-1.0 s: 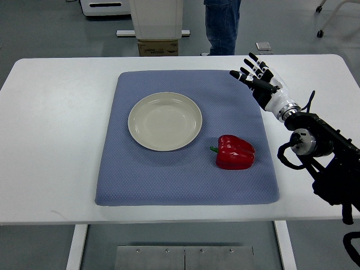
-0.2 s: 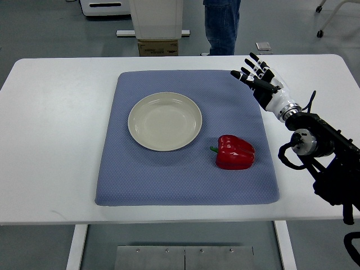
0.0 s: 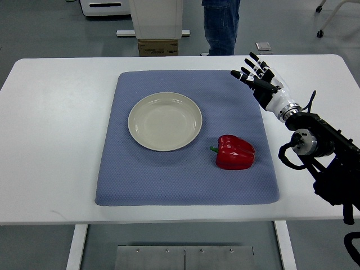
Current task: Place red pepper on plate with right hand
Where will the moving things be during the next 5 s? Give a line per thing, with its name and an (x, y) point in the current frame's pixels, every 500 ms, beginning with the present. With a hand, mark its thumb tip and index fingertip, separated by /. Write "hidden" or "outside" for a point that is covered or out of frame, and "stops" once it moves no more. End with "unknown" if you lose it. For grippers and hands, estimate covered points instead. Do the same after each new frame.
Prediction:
red bell pepper: (235, 152) (235, 152) (235, 152) (235, 152) (235, 152) (235, 152) (235, 152) (235, 152) (235, 152) (234, 153) (229, 148)
five-fingered robot hand: (231, 73)/(250, 53) (231, 70)/(250, 51) (233, 76)/(251, 53) (237, 83)/(251, 51) (235, 116)/(232, 71) (235, 144)/(218, 96) (232, 160)/(211, 115) (231, 168)/(209, 125) (236, 168)/(215, 129) (237, 169)/(217, 134) (231, 161)/(214, 130)

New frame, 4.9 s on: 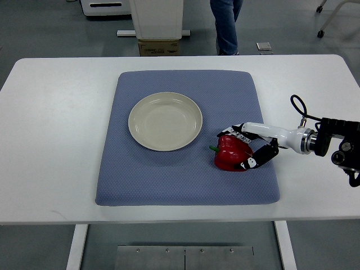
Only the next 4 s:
red bell pepper: (233, 154) (211, 130) (178, 124) (159, 118) (162, 114) (164, 114) (167, 115) stops
five-fingered robot hand: (235, 167)/(217, 136) (213, 143)/(199, 111) (180, 136)/(167, 105) (160, 130)/(150, 99) (161, 125)/(155, 94) (178, 115)/(177, 81) (199, 104)/(204, 66) (219, 88)/(231, 53) (239, 67)/(259, 44)

